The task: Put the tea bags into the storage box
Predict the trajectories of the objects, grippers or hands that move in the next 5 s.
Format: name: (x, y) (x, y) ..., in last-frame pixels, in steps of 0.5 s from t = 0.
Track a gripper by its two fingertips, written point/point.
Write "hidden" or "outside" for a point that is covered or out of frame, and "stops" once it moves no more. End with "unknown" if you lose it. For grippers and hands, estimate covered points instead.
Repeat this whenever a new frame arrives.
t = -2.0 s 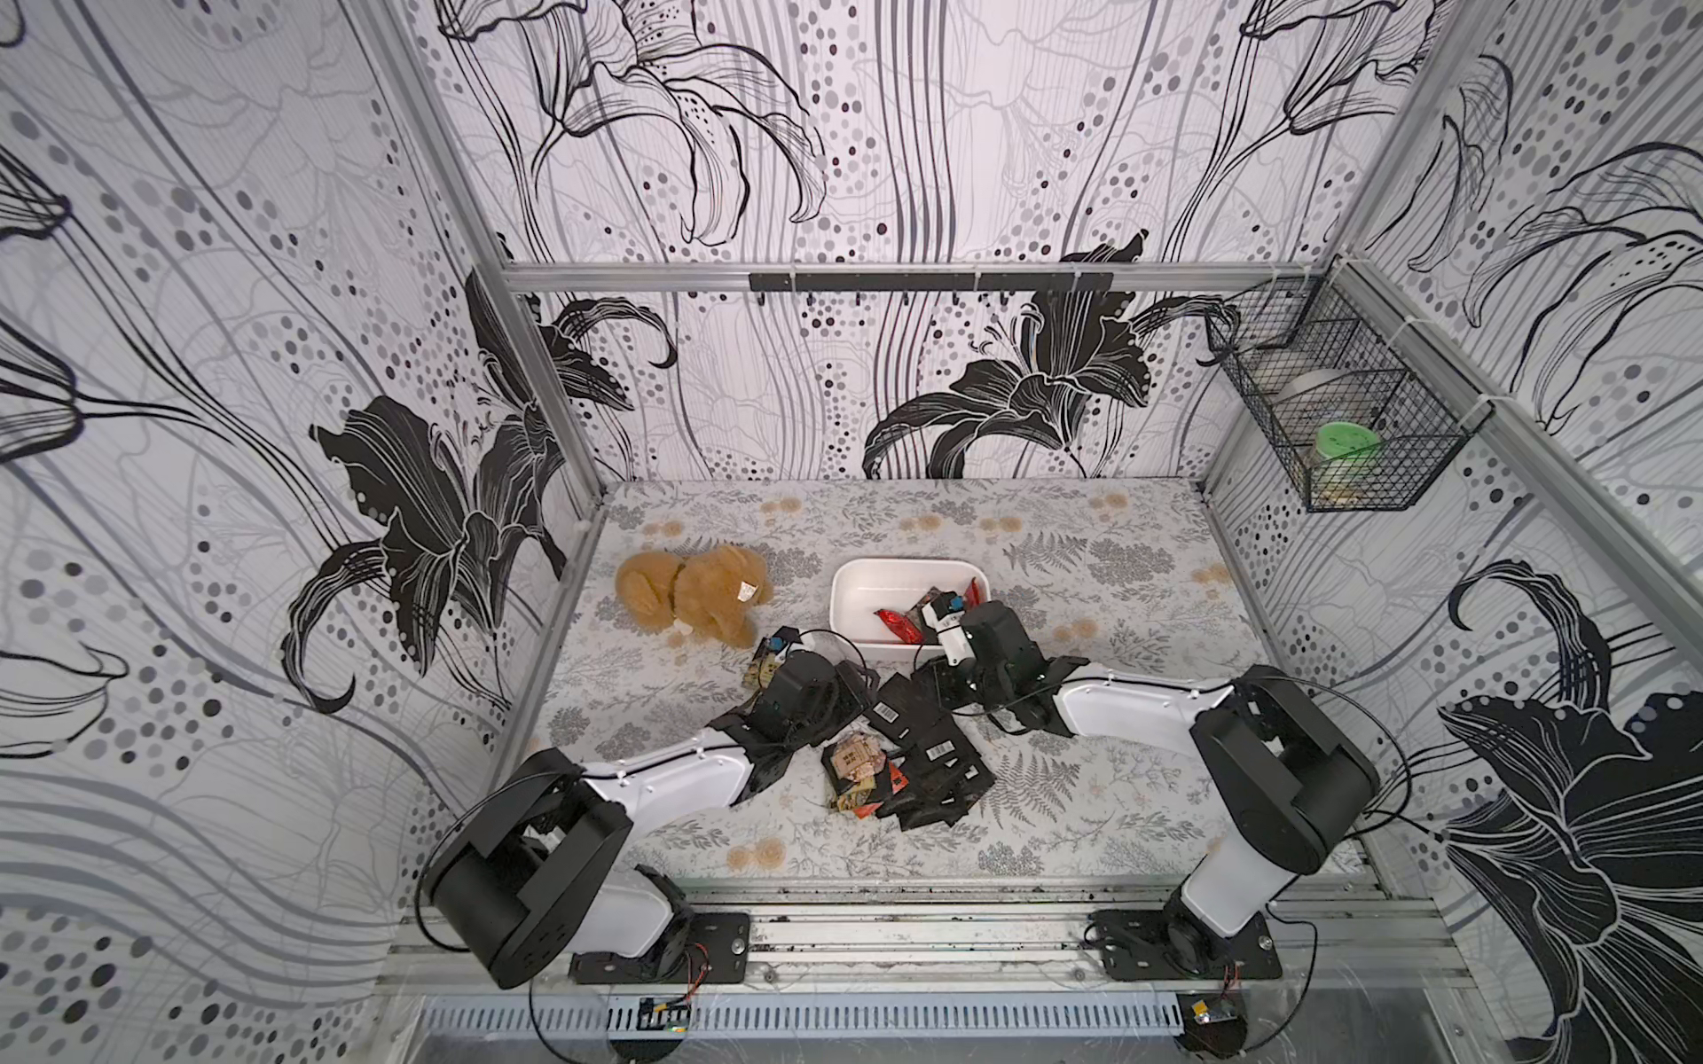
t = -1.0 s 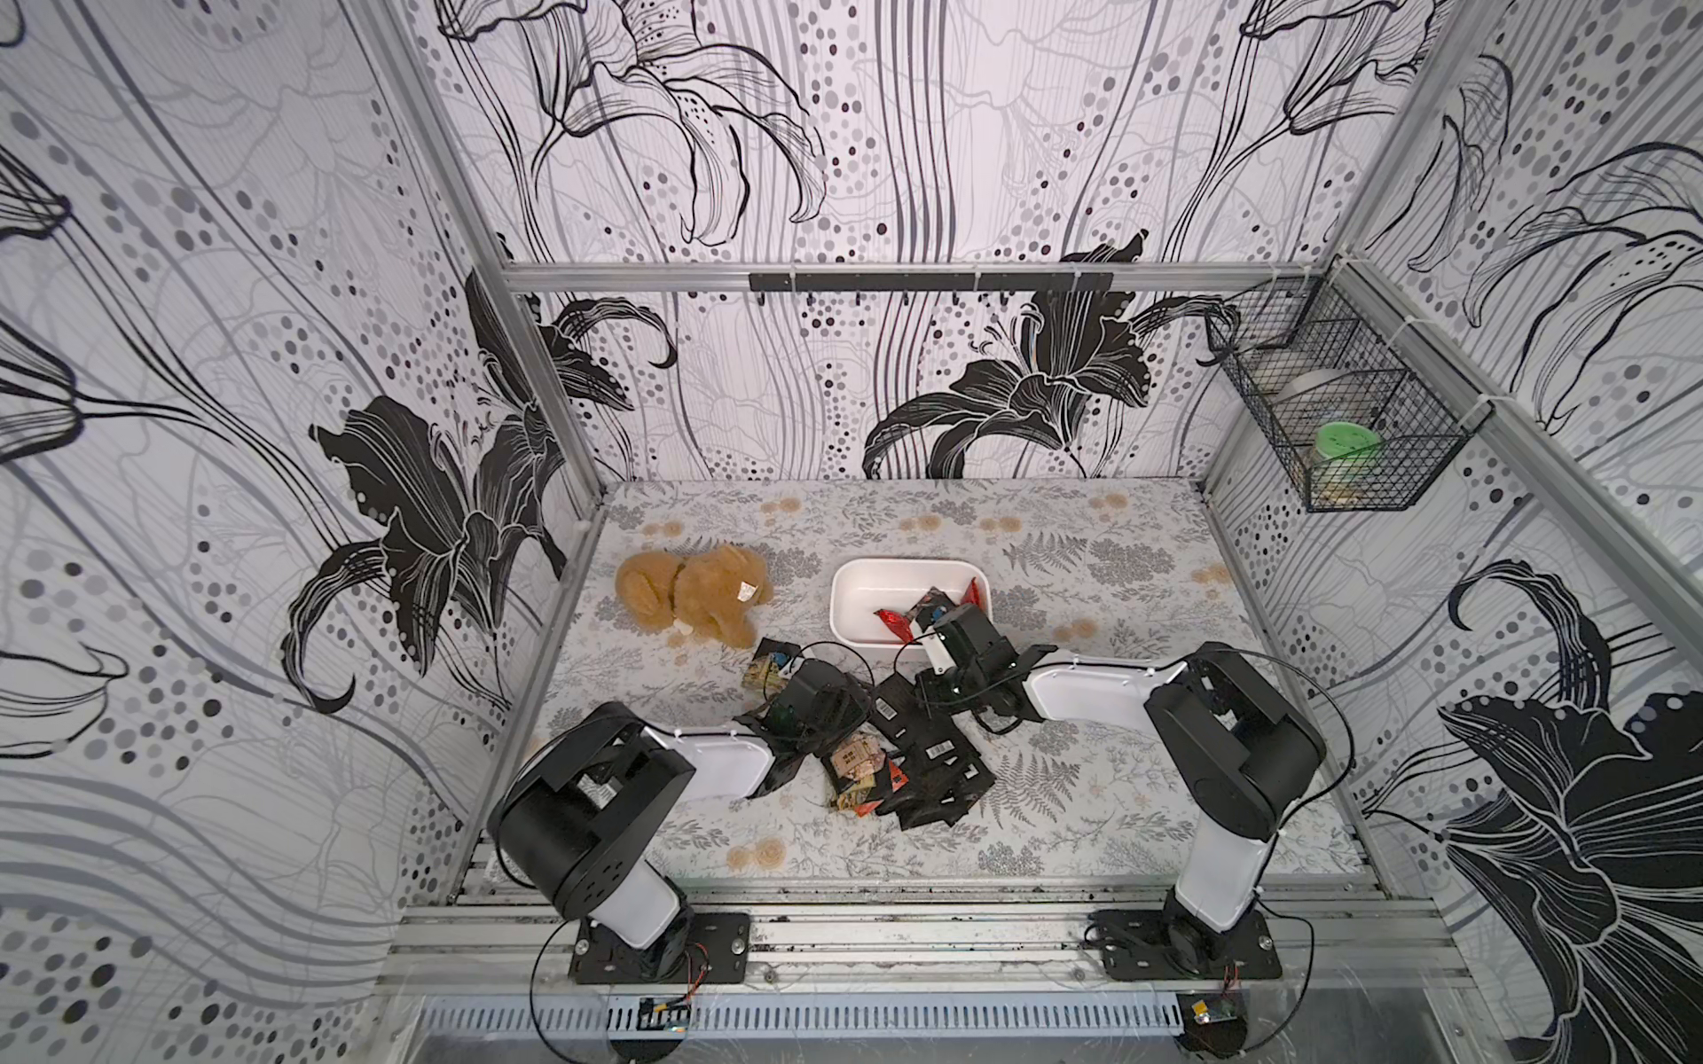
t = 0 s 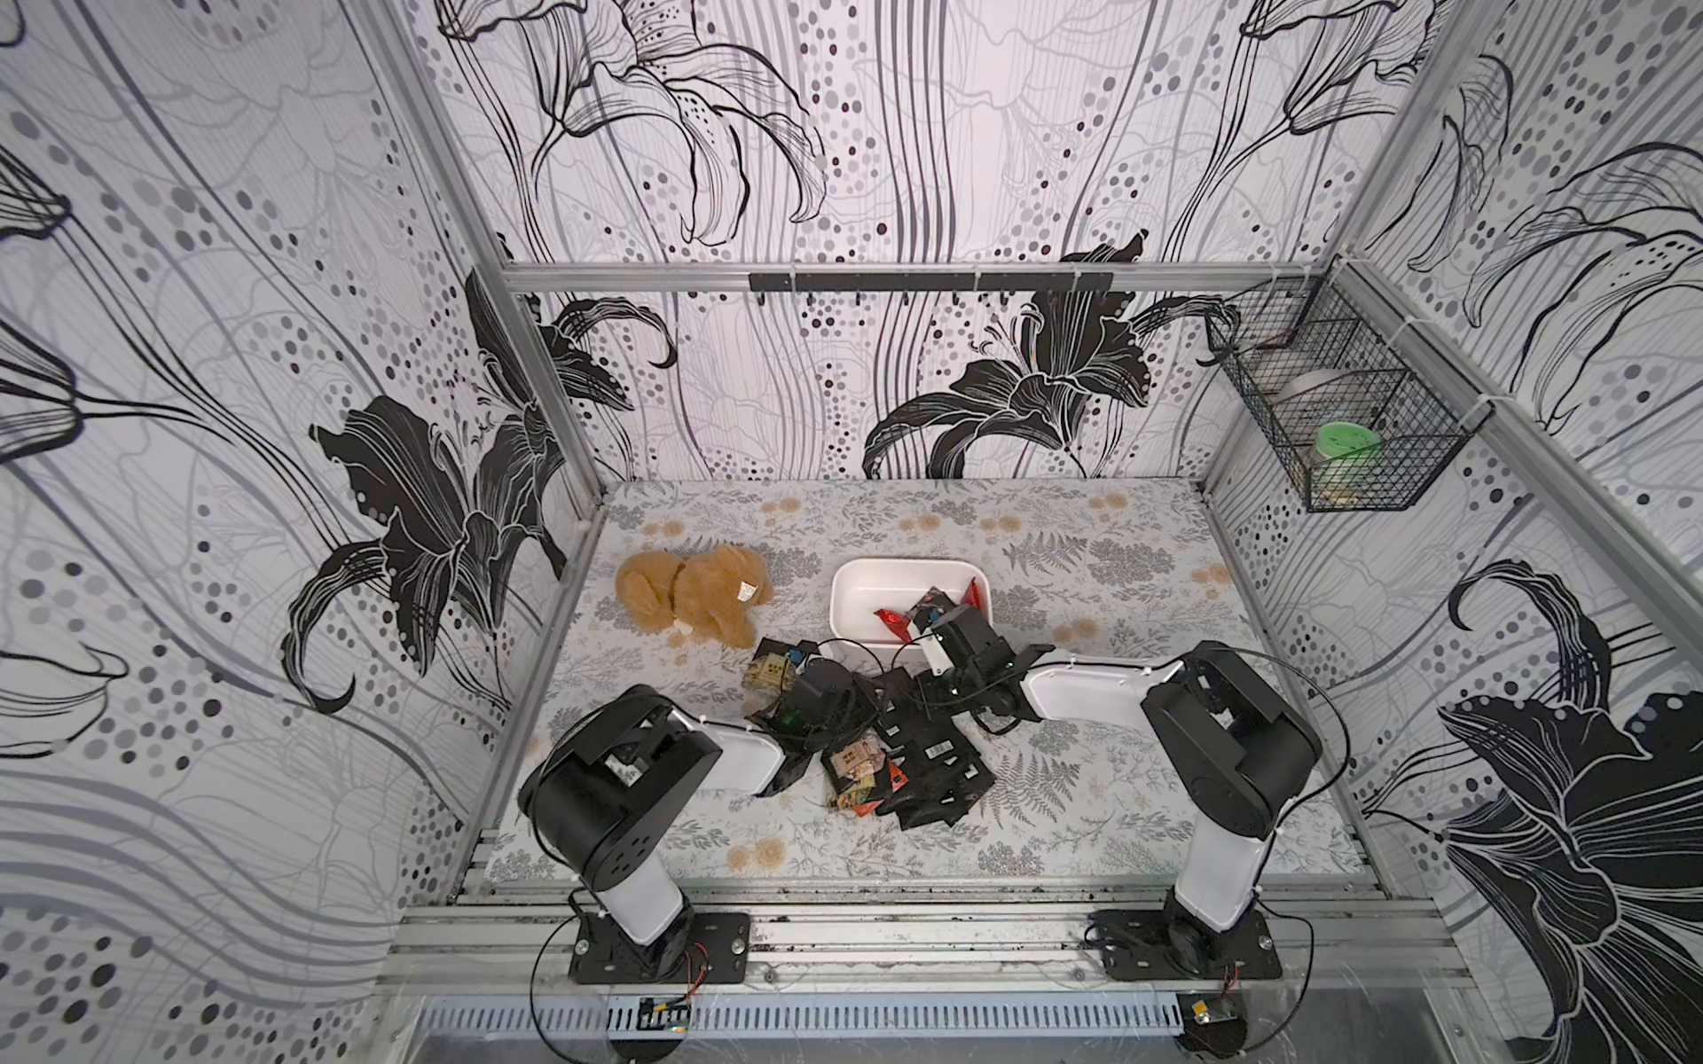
black tea bag: (862, 689) (865, 687) (876, 655) (907, 611) (932, 614) stops
black tea bag with yellow label: (772, 668) (772, 668) (772, 668) hidden (772, 668) (772, 668) (772, 668) (772, 668) (773, 671) (787, 698) (804, 713)
left gripper: (862, 692)/(868, 697) (861, 688)/(866, 693) (868, 653)/(873, 659) (912, 597)/(919, 604) (930, 591)/(943, 602) (879, 583)/(897, 596) (780, 654)/(801, 662) (777, 657)/(796, 662) (786, 661)/(797, 666) (795, 690)/(806, 695) (812, 697)/(822, 702)
right gripper: (913, 684)/(921, 702) (927, 682)/(934, 703) (981, 656)/(988, 689) (1008, 649)/(1014, 684) (1009, 650)/(1016, 684) (996, 652)/(1006, 686) (974, 665)/(987, 694) (961, 668)/(977, 700) (952, 667)/(968, 700) (948, 665)/(964, 700) (913, 681)/(929, 710)

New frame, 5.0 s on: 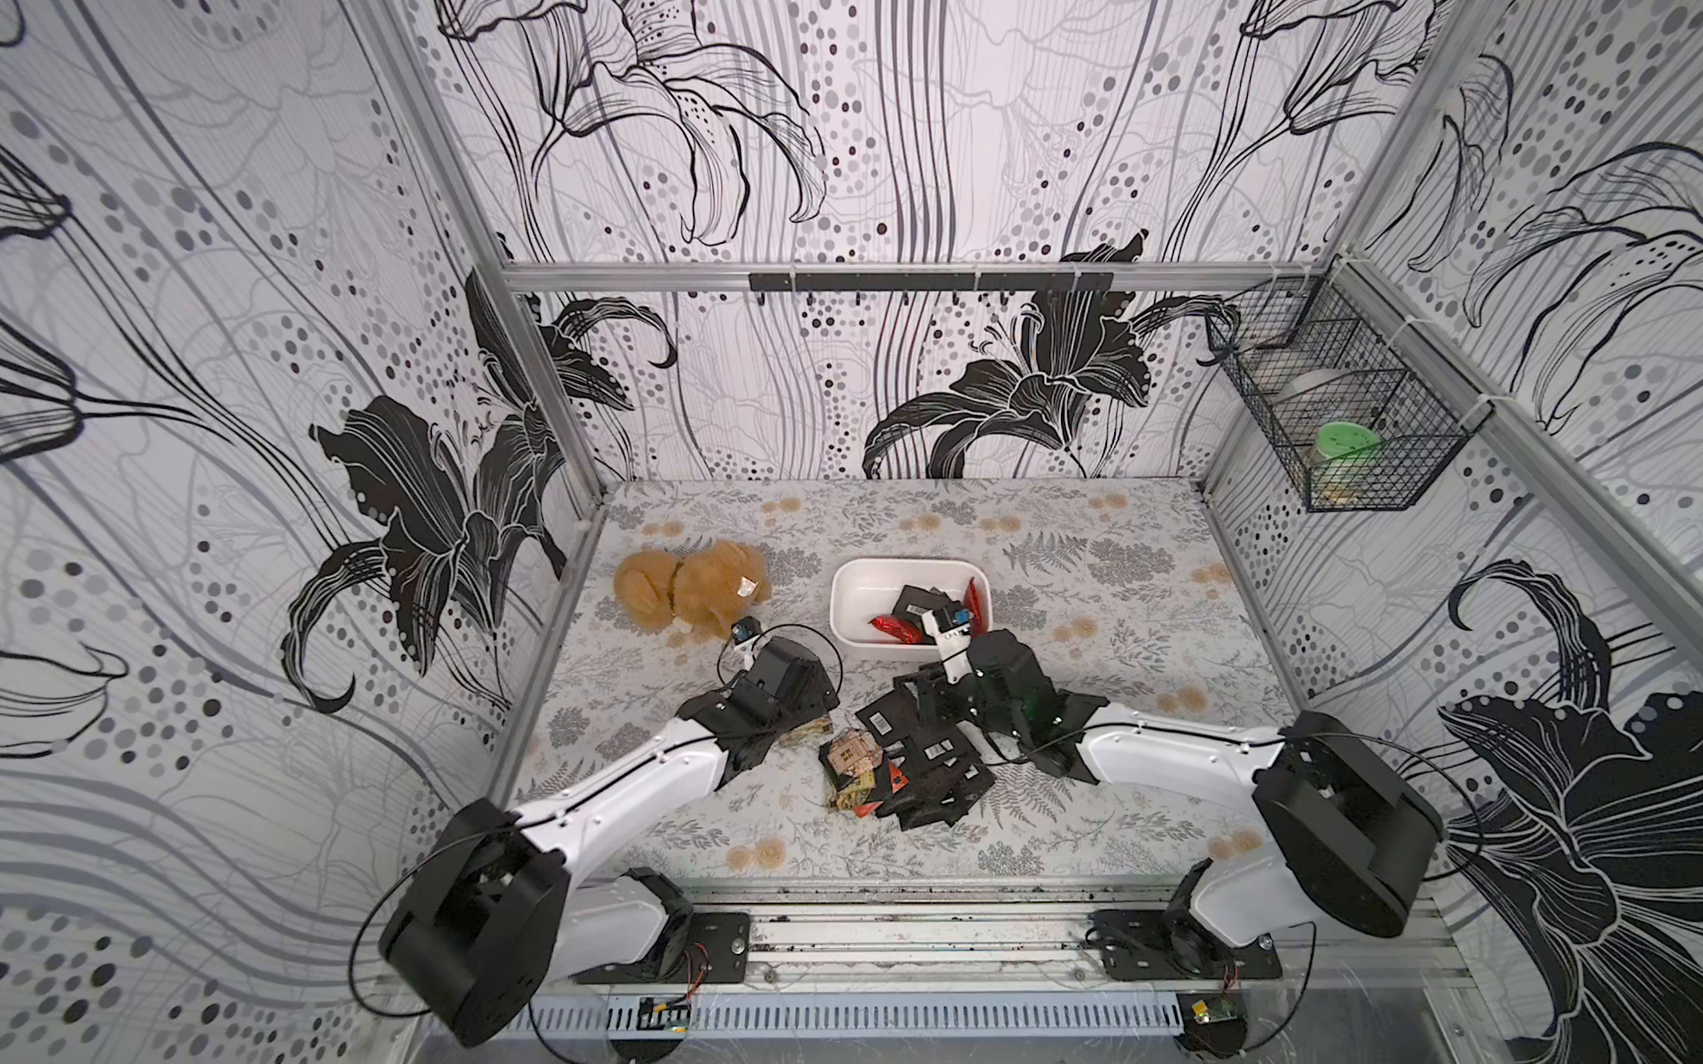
black tea bag with yellow label: (804, 713) (801, 710) (801, 710) (801, 710) (804, 710) (806, 710) (809, 710) (829, 674) (850, 636) (923, 593) (934, 611)
left gripper: (812, 697)/(822, 702) (772, 700)/(785, 721) (784, 699)/(794, 723) (794, 697)/(800, 720) (805, 695)/(810, 715) (811, 697)/(814, 711) (804, 707)/(807, 713) (820, 673)/(824, 678) (837, 636)/(842, 641) (907, 585)/(915, 594) (907, 583)/(921, 595)
right gripper: (913, 681)/(929, 710) (827, 673)/(843, 700) (806, 689)/(822, 710) (804, 689)/(820, 710) (804, 689)/(820, 710) (804, 689)/(820, 710) (809, 691)/(825, 713) (902, 688)/(914, 713) (1002, 684)/(1010, 713) stops

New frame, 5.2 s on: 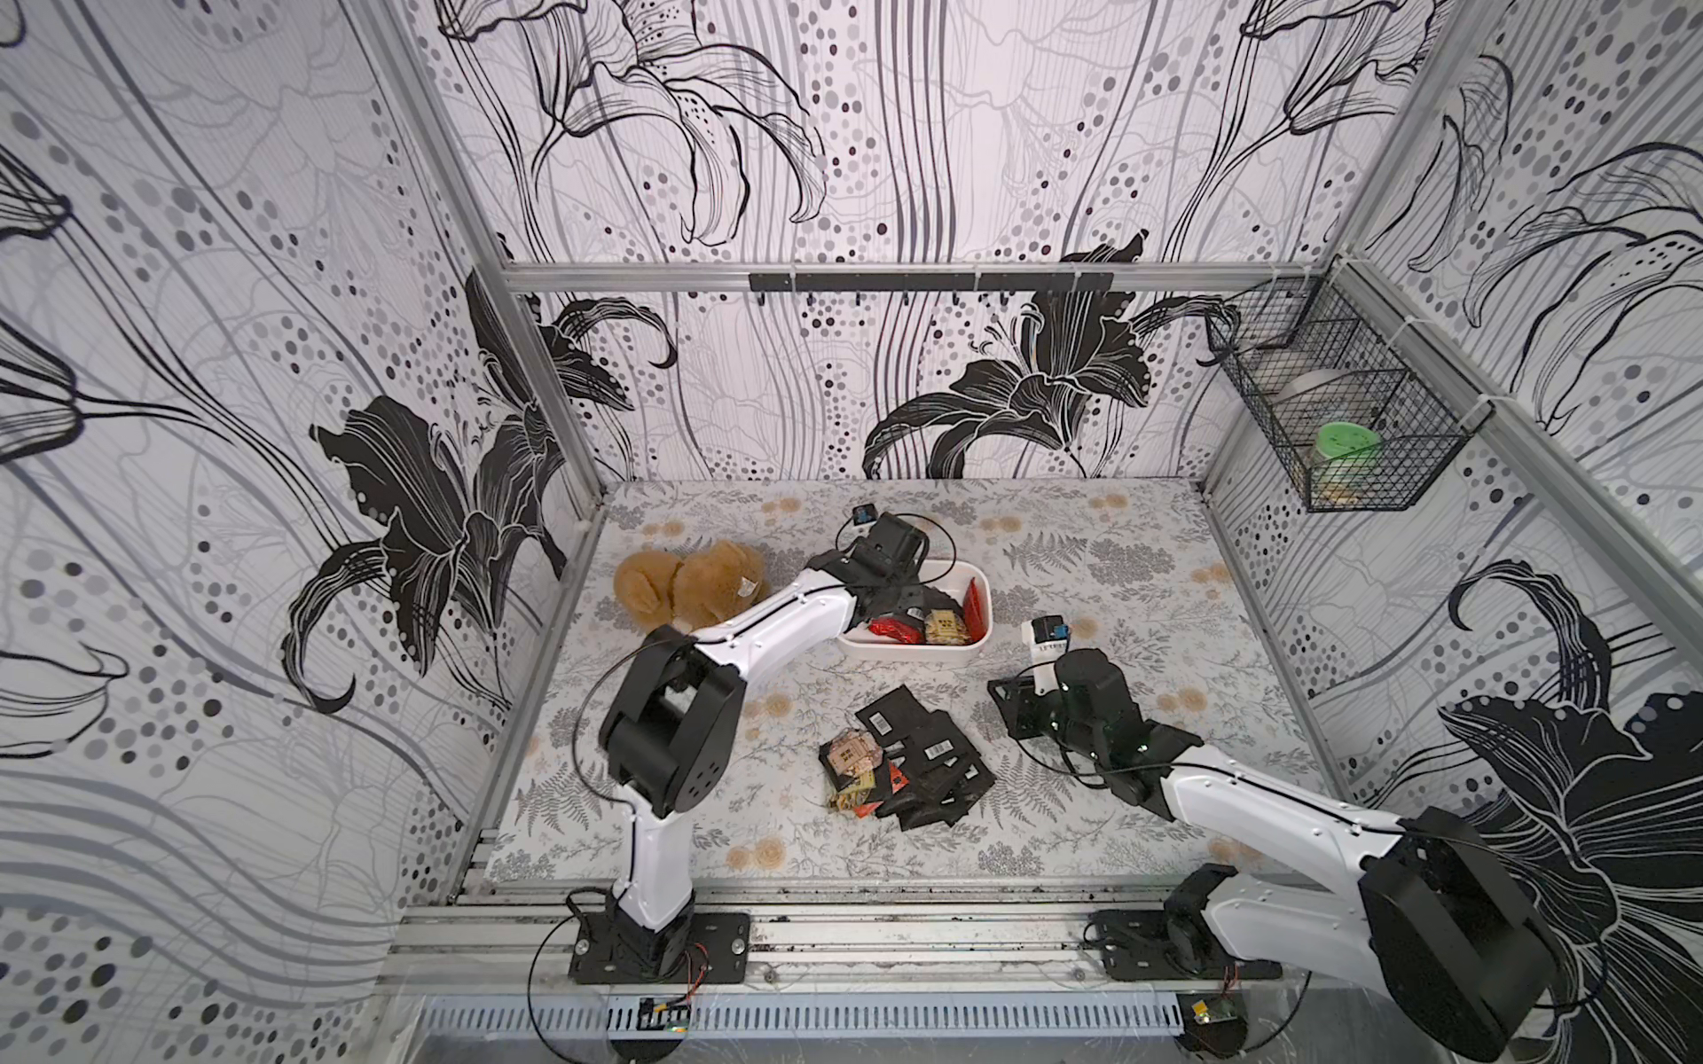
left gripper: (907, 583)/(923, 596) (835, 669)/(852, 688) (815, 730)/(826, 755) (819, 738)/(825, 765) (821, 741)/(825, 768) (821, 747)/(825, 772) (820, 752)/(825, 774) (821, 754)/(826, 772) stops
right gripper: (987, 684)/(1003, 716) (940, 712)/(957, 738) (902, 739)/(918, 761) (888, 746)/(904, 768) (883, 749)/(899, 770) (878, 752)/(894, 773) (864, 756)/(882, 777) stops

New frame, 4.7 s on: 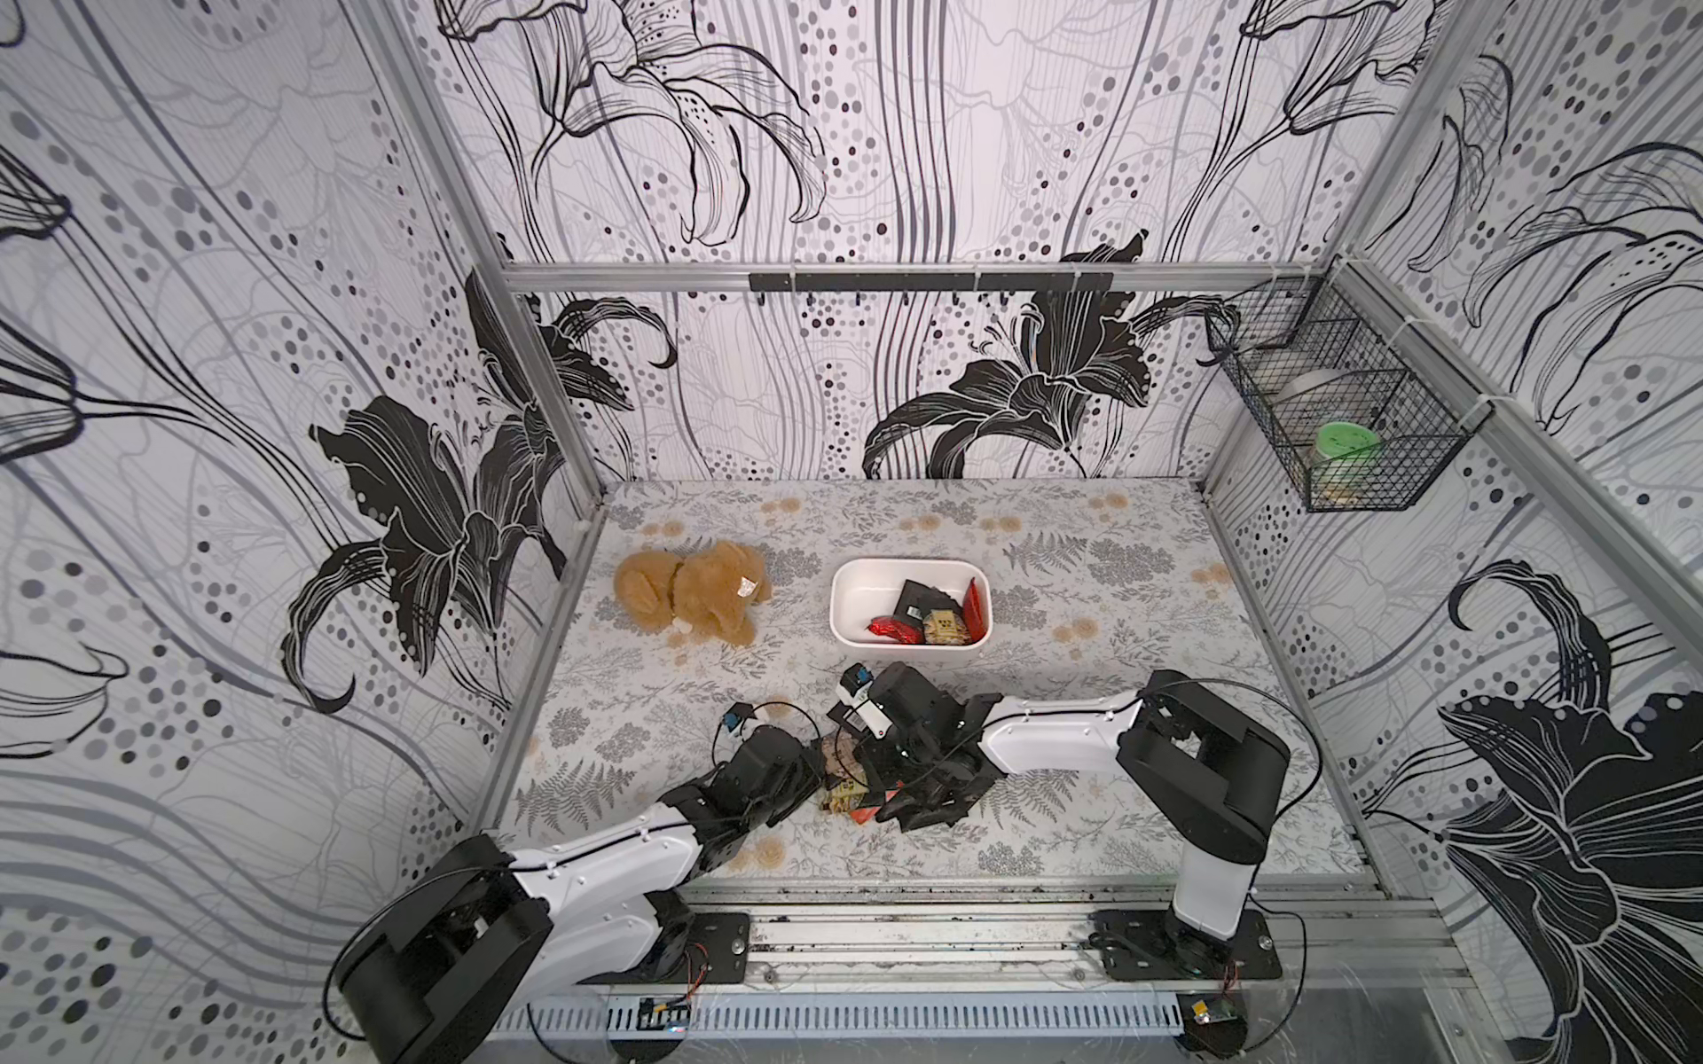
black tea bag with pinkish-beige label: (838, 755) (839, 752) (840, 749) (841, 739) (841, 724) hidden hidden (929, 612) stops
left gripper: (822, 755)/(827, 761) (822, 753)/(827, 759) (822, 751)/(827, 757) (821, 742)/(826, 747) (838, 701)/(843, 706) (918, 604)/(923, 612) (912, 584)/(923, 594) (884, 583)/(902, 596) (821, 681)/(836, 700) (809, 739)/(819, 761) (823, 763)/(831, 787)
right gripper: (849, 758)/(868, 782) (861, 756)/(879, 780) (873, 754)/(890, 778) (906, 735)/(921, 761) (962, 689)/(972, 723) (1016, 680)/(1027, 710) (1007, 685)/(1021, 714) (983, 693)/(1001, 722) (924, 743)/(942, 767) (874, 769)/(890, 791) (863, 771)/(882, 795)

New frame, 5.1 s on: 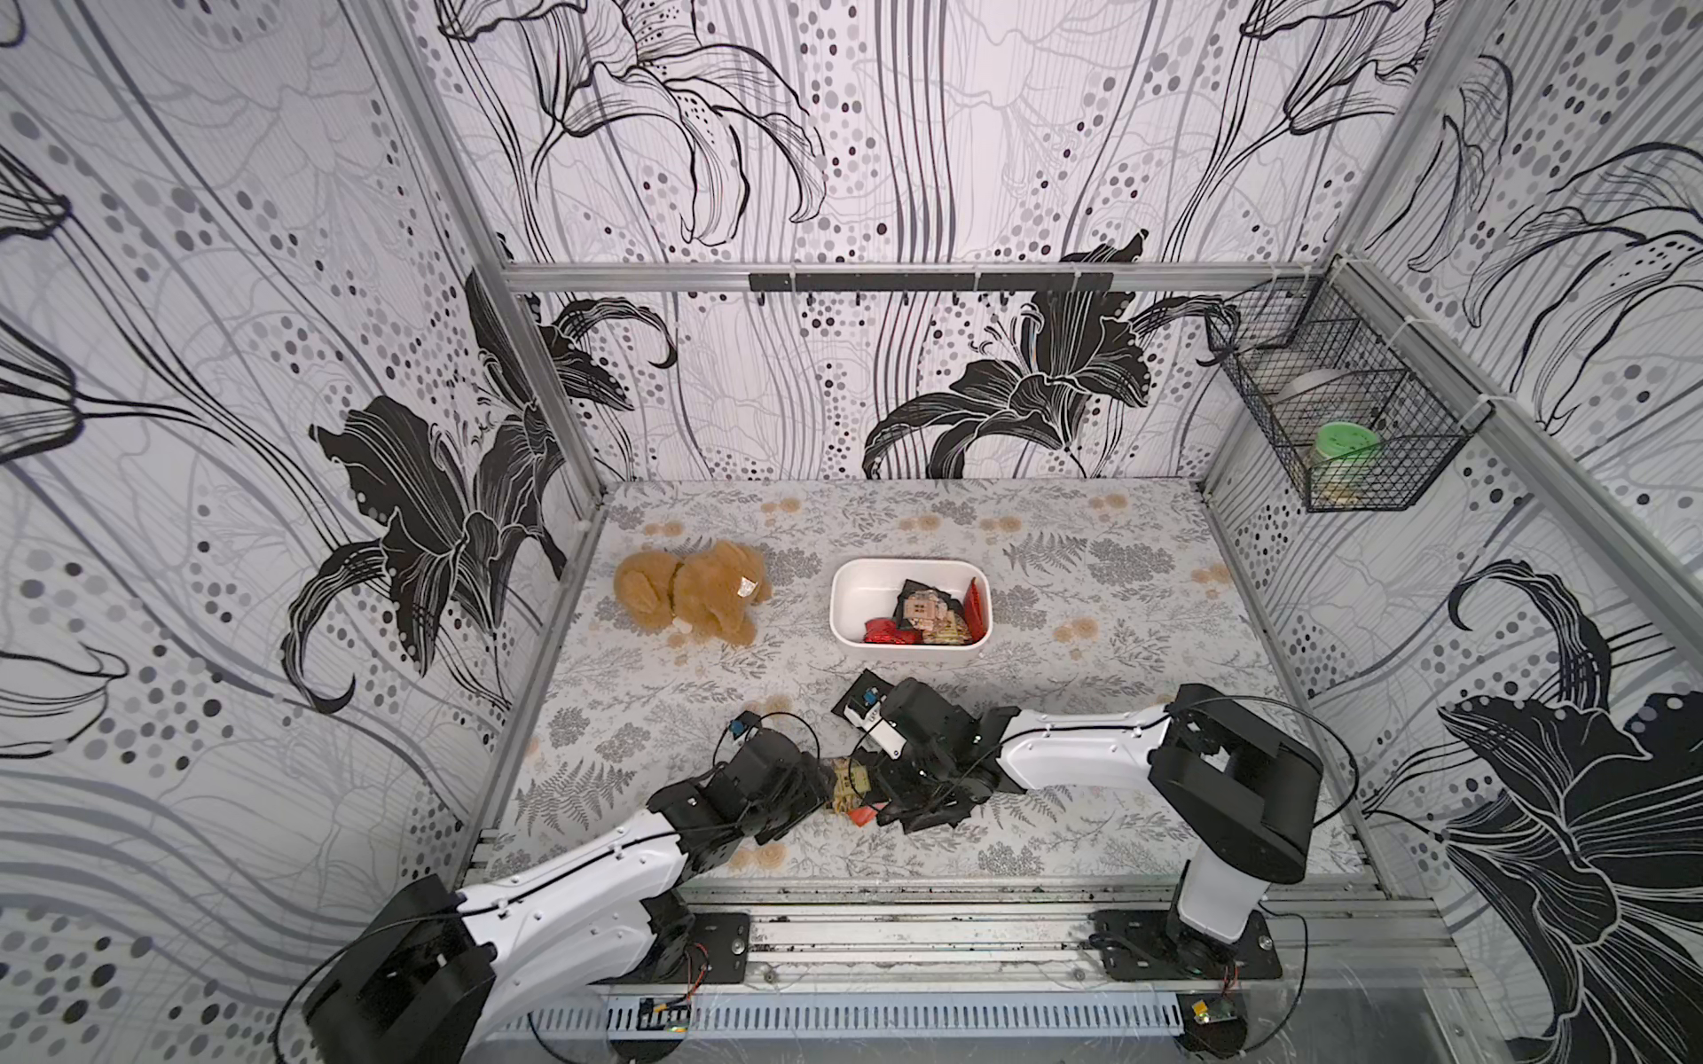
black tea bag with yellow label: (849, 782) (849, 779) (851, 779) (854, 779) (854, 777) hidden hidden (928, 591) stops
left gripper: (825, 766)/(833, 790) (829, 774)/(836, 791) (833, 774)/(838, 788) (838, 774)/(843, 782) (843, 772)/(846, 780) (868, 708)/(872, 716) (899, 633)/(905, 641) (929, 578)/(937, 586) (890, 585)/(908, 595) (816, 628)/(834, 647) (799, 748)/(813, 769)
right gripper: (862, 771)/(881, 795) (862, 771)/(881, 795) (862, 771)/(881, 795) (862, 771)/(881, 795) (867, 771)/(886, 795) (931, 730)/(944, 757) (1003, 681)/(1014, 713) (985, 678)/(1001, 711) (970, 681)/(988, 716) (940, 705)/(964, 739) (867, 770)/(886, 792)

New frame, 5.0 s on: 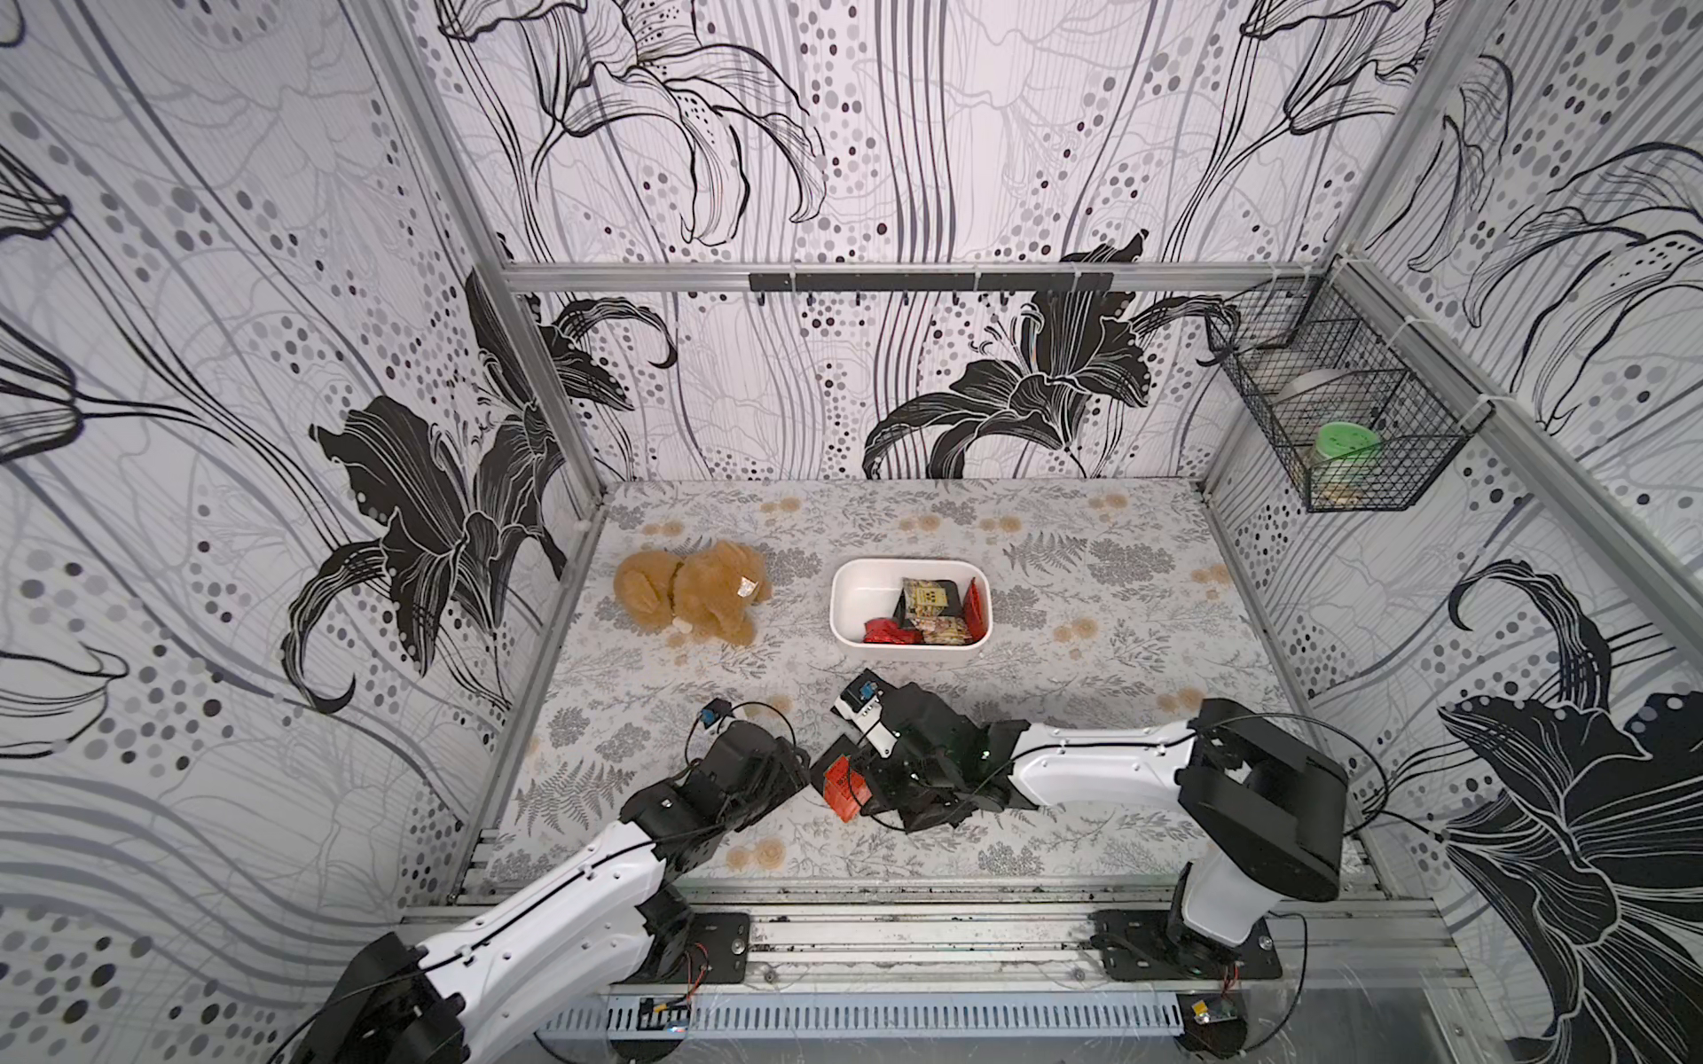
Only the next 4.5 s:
black tea bag with red label: (849, 779) (846, 777) (846, 774) (846, 774) (846, 774) (847, 768) (849, 761) (833, 710) hidden (923, 600)
left gripper: (798, 755)/(812, 777) (809, 758)/(820, 782) (822, 769)/(830, 793) (836, 774)/(843, 790) (838, 776)/(843, 783) (838, 772)/(843, 777) (838, 766)/(843, 771) (874, 673)/(880, 681) (938, 595)/(947, 603) (917, 581)/(935, 589)
right gripper: (862, 774)/(881, 795) (857, 769)/(876, 793) (857, 769)/(876, 793) (857, 769)/(876, 793) (857, 769)/(876, 793) (870, 769)/(887, 793) (886, 769)/(902, 793) (987, 684)/(999, 716) (1004, 680)/(1021, 711) (999, 676)/(1018, 708)

